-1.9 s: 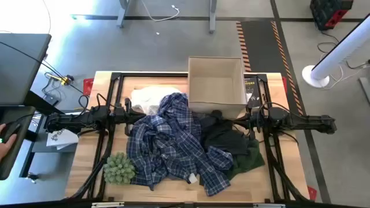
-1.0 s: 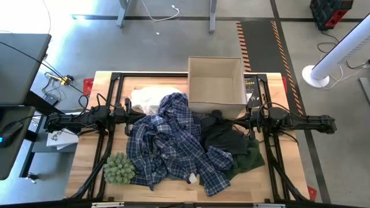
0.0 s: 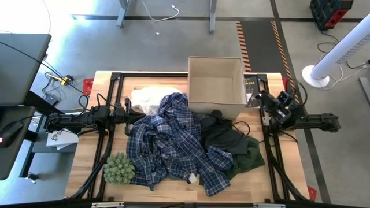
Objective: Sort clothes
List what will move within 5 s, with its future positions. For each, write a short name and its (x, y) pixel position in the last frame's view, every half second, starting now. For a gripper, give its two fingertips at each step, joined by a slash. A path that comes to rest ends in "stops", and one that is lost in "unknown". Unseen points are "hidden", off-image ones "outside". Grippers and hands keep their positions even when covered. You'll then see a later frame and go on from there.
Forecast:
navy plaid garment with white tag: (162, 151) (162, 151) (162, 151) (162, 151) (162, 151) (162, 152) (162, 153) (161, 153) (176, 103) (186, 77) (187, 86)
robot's left gripper: (146, 115)/(146, 115) (146, 115)/(146, 115) (146, 114)/(146, 114) (145, 116)/(145, 116) (143, 123)/(142, 123) (136, 112)/(136, 113) stops
robot's right gripper: (263, 95)/(263, 95) (229, 105)/(229, 105) (192, 102)/(192, 102) (171, 122)/(171, 122) (165, 133)/(165, 133) (160, 123)/(162, 115) (162, 139)/(162, 128) (164, 132)/(164, 131) (171, 69)/(172, 68) (235, 14)/(236, 13) (227, 59)/(227, 58)

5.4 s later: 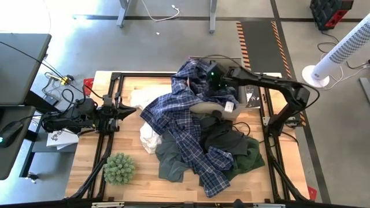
navy plaid garment with white tag: (188, 94) (188, 94) (188, 94) (191, 93) (196, 89) (201, 86) (206, 82) (208, 81) (209, 80) (210, 80) (213, 84)
robot's left gripper: (136, 109)/(136, 109) (140, 112)/(140, 112) (154, 117)/(154, 117) (154, 117)/(154, 117) (154, 120)/(154, 120) stops
robot's right gripper: (211, 84)/(212, 83) (215, 71)/(221, 67) (172, 112)/(173, 104) (169, 102)/(170, 100) (207, 53)/(207, 53) (212, 71)/(212, 71) (211, 85)/(214, 83) (181, 74)/(184, 68) (185, 73)/(187, 68) (198, 48)/(199, 48) (208, 77)/(208, 77)

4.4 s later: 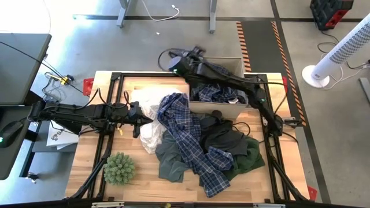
navy plaid garment with white tag: (210, 80) (213, 83) (215, 86) (215, 86) (215, 86) (215, 86) (215, 86) (215, 86) (214, 86) hidden hidden
blue plaid garment: (194, 143) (194, 143) (194, 143) (194, 143) (194, 143) (194, 143) (194, 143) (194, 143) (194, 143) (193, 117) (192, 89)
robot's right gripper: (191, 52)/(191, 52) (207, 69)/(207, 69) (210, 95)/(211, 95) (216, 85)/(221, 83) (202, 94)/(206, 92) (204, 82)/(208, 80) (188, 95)/(191, 90) (187, 143)/(190, 139) (184, 146)/(189, 139) (182, 142)/(183, 141) (223, 57)/(223, 56)

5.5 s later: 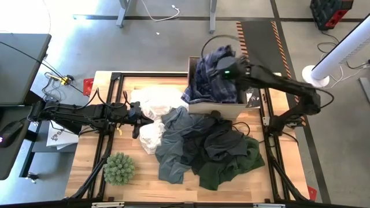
blue plaid garment: (212, 80) (211, 84) (211, 86) (211, 87) (212, 86) stops
robot's right gripper: (218, 61)/(218, 61) (208, 98)/(211, 97) (211, 75)/(216, 73) (217, 91)/(222, 90) (214, 80)/(219, 78) (188, 94)/(191, 91) (185, 90)/(188, 88) (191, 97)/(194, 93) (203, 96)/(207, 94) (208, 80)/(213, 79) (211, 99)/(215, 98)

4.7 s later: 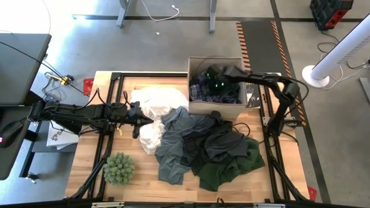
black garment: (214, 140) (214, 140) (214, 141) (214, 139) (212, 134) (206, 99) (203, 98) (202, 97) (203, 96) stops
robot's right gripper: (210, 93)/(215, 92) (212, 87)/(216, 85) (201, 115)/(204, 110) (206, 148)/(211, 144) (209, 139)/(210, 138) (239, 53)/(239, 53) (218, 66)/(218, 66) (212, 89)/(216, 88) (199, 85)/(202, 80) (224, 137)/(229, 134) (201, 105)/(207, 102)

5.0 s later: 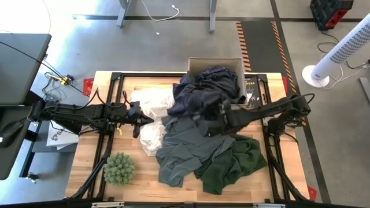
black garment: (203, 93) (206, 91) (207, 91) (207, 91) (207, 90) (212, 88) (214, 88) stops
robot's right gripper: (201, 105)/(207, 102) (210, 85)/(215, 83) (213, 91)/(217, 90) (199, 88)/(203, 83) (188, 91)/(190, 89) (211, 65)/(212, 65) (207, 93)/(208, 93) (208, 78)/(211, 77) (208, 89)/(210, 88) (211, 70)/(214, 68) (195, 107)/(197, 103)

